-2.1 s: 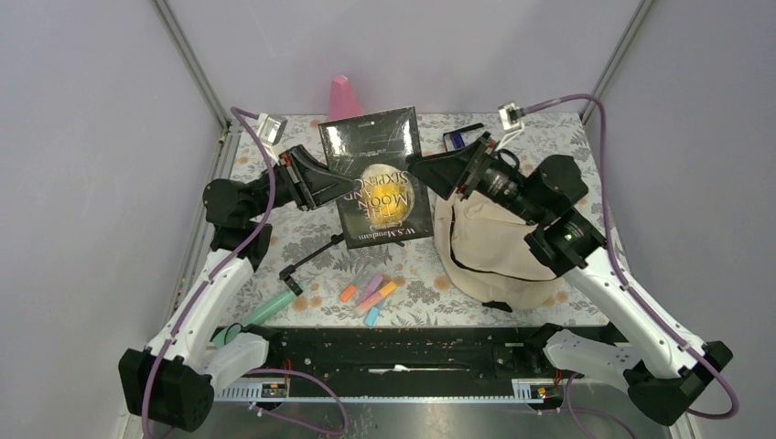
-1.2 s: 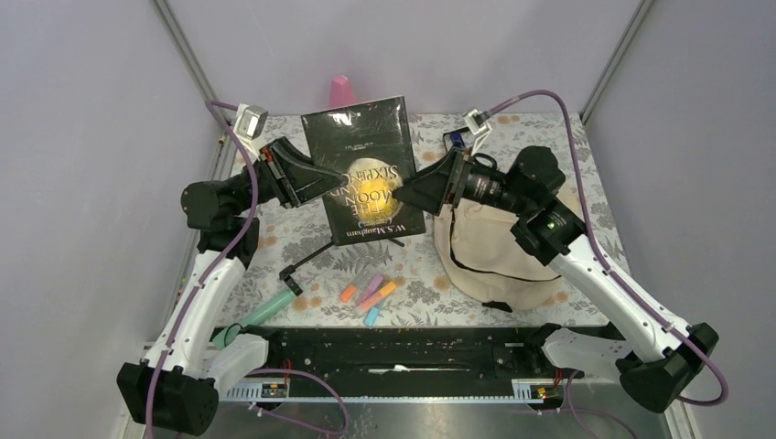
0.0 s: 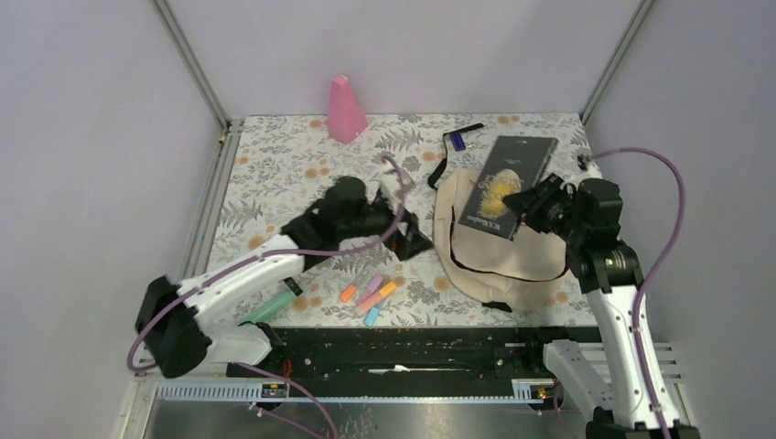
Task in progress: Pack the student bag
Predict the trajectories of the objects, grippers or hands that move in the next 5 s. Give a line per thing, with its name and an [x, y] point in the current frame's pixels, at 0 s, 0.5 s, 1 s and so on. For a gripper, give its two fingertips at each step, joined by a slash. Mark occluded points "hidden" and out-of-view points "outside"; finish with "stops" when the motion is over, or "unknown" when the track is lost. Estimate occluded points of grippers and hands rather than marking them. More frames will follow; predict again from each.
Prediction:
black book with yellow moon cover: [508, 186] [557, 215] [580, 227] [540, 274] [502, 272] [511, 263] [521, 240] [519, 233] hidden hidden hidden
beige backpack with black straps: [504, 239] [504, 239] [505, 239] [507, 238] [507, 238] [507, 236] [506, 235] [502, 227] stops
robot's left gripper: [415, 218]/[434, 244] [483, 254]/[496, 287] [500, 256]/[501, 260] [501, 201]/[501, 202] [505, 208]/[506, 208] [505, 204]/[505, 204] [501, 205]/[501, 205] [502, 204]/[502, 204] [500, 205]/[500, 206] [499, 206]/[500, 206] [497, 212]/[497, 213]
robot's right gripper: [504, 197]/[508, 200] [558, 235]/[564, 238] [575, 236]/[582, 239] [536, 285]/[541, 289] [503, 280]/[506, 285] [510, 268]/[511, 273] [518, 239]/[519, 244] [509, 230]/[511, 235] [486, 213]/[488, 217] [491, 210]/[506, 226] [524, 218]/[544, 237]

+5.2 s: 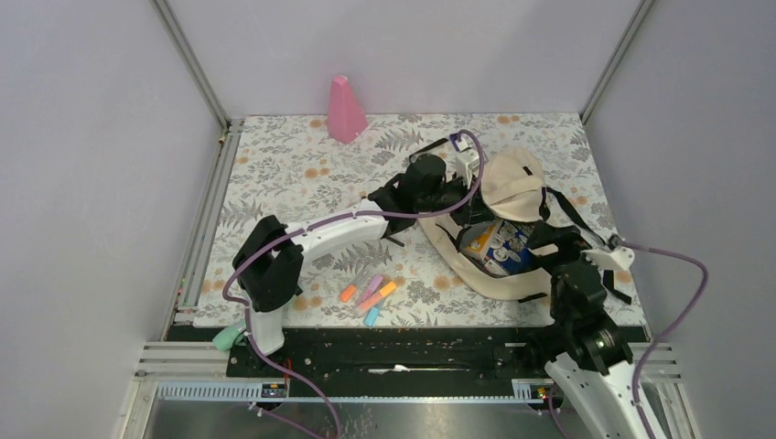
robot's left gripper: [497, 218]/[497, 218] [489, 252]/[502, 273] [398, 184]/[421, 197] [363, 180]/[388, 184] [362, 181]/[386, 184] [361, 182]/[386, 185] [361, 183]/[386, 185] [362, 183]/[386, 186] [365, 185]/[389, 187] [410, 207]/[433, 209] [439, 239]/[463, 236]
robot's right gripper: [539, 220]/[561, 241] [544, 228]/[579, 243] [482, 231]/[511, 231] [441, 230]/[457, 224] [432, 222]/[443, 215] [437, 221]/[443, 217] [439, 223]/[443, 221] [442, 223]/[442, 223] [448, 237]/[448, 237] [460, 255]/[460, 255] [471, 261]/[471, 261]

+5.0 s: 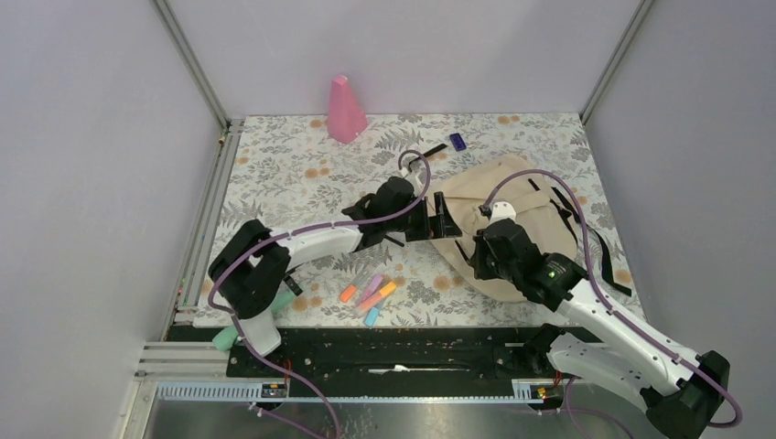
beige backpack with black straps: [504, 226] [506, 226] [505, 224] [494, 219] [488, 216] [471, 212] stops
robot's left gripper: [437, 237]/[461, 234] [451, 251]/[468, 248] [463, 243]/[463, 243] [437, 213]/[438, 213] [437, 207]/[437, 206] [414, 187]/[415, 187] stops
robot's right gripper: [471, 260]/[471, 260] [474, 263]/[474, 263] [476, 263]/[476, 263] [483, 252]/[483, 252] [492, 246]/[492, 246] [493, 235]/[493, 235] [463, 257]/[482, 256] [428, 244]/[444, 247] [417, 230]/[431, 235] [426, 232]/[426, 232] [446, 232]/[446, 232]

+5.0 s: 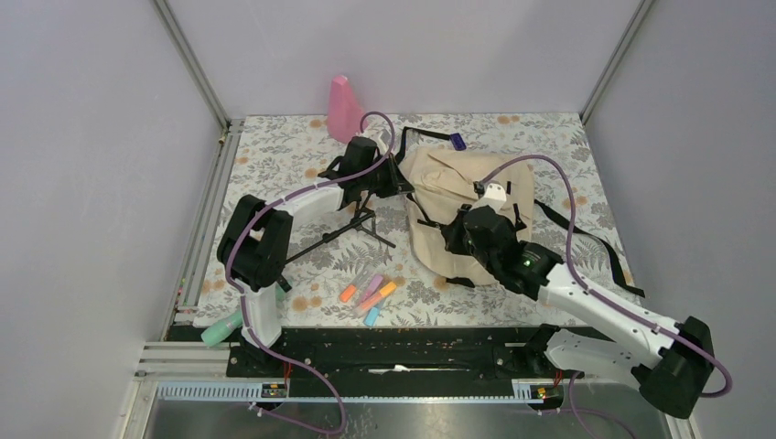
robot's left gripper: [411, 188]/[412, 188] [411, 189]/[412, 189] [411, 189]/[412, 189] [411, 188]/[412, 188] [412, 187]/[413, 187] [412, 187]/[413, 187] [412, 188]/[412, 188] [410, 187]/[411, 187] [410, 187]/[411, 187] [410, 187]/[410, 187] [386, 173]/[401, 172]
robot's right gripper: [444, 230]/[444, 230] [423, 240]/[445, 232] [416, 230]/[433, 211] [425, 224]/[435, 213] [431, 224]/[438, 219] [426, 223]/[433, 218] [425, 222]/[425, 222] [437, 225]/[437, 225] [455, 236]/[455, 236] [469, 243]/[469, 243] [483, 255]/[483, 255]

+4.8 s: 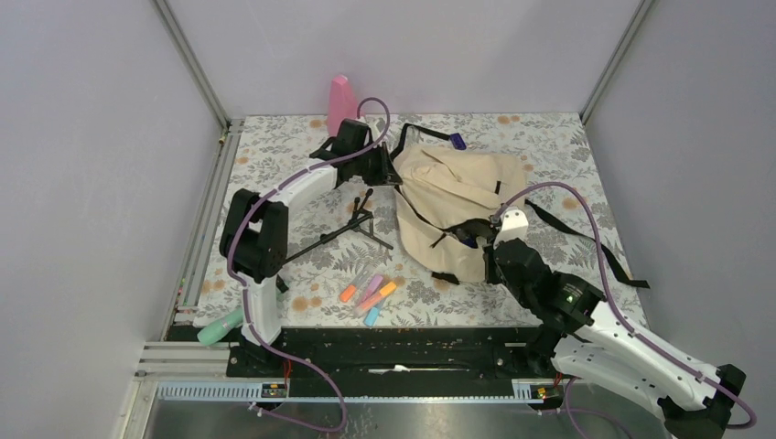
robot's left gripper: [399, 181]/[400, 181] [391, 145]/[416, 152] [388, 224]/[412, 223] [392, 230]/[415, 226] [401, 229]/[407, 228] [404, 229]/[405, 229] stops
robot's right gripper: [484, 255]/[484, 255] [470, 254]/[482, 252] [450, 258]/[468, 258] [421, 260]/[437, 261] [399, 257]/[416, 260] [402, 252]/[404, 253] [412, 252]/[412, 252] [431, 256]/[431, 256] [436, 258]/[436, 258] [443, 255]/[443, 255] [446, 257]/[446, 257]

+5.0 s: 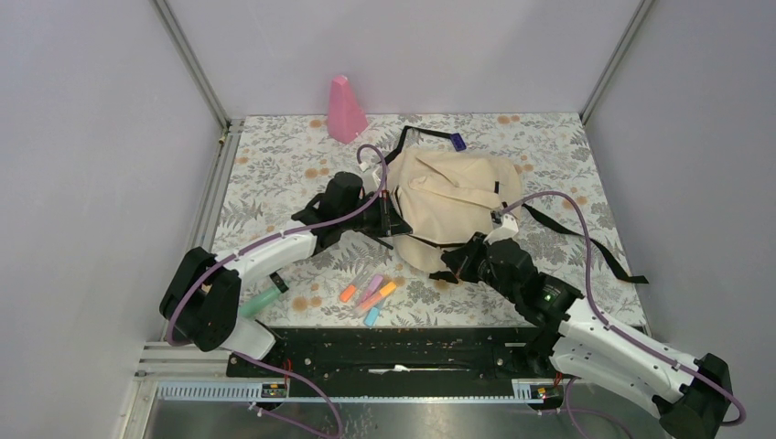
beige backpack with black straps: [453, 211] [452, 213] [451, 215] [451, 216] [450, 217] [449, 218] [447, 220] stops
robot's left gripper: [407, 227]/[408, 227] [369, 209]/[392, 211] [400, 231]/[419, 258] [417, 232]/[432, 266] [433, 244]/[433, 245] [422, 249]/[423, 249] [415, 246]/[415, 246] [397, 249]/[397, 249] [412, 232]/[433, 262] [462, 248]/[477, 280] [476, 261]/[476, 262]
robot's right gripper: [446, 257]/[446, 257] [448, 265]/[448, 265] [451, 263]/[451, 263] [451, 265]/[451, 265] [464, 259]/[464, 259] [488, 248]/[488, 248] [492, 245]/[492, 245] [502, 247]/[502, 247] [496, 252]/[496, 252] stops

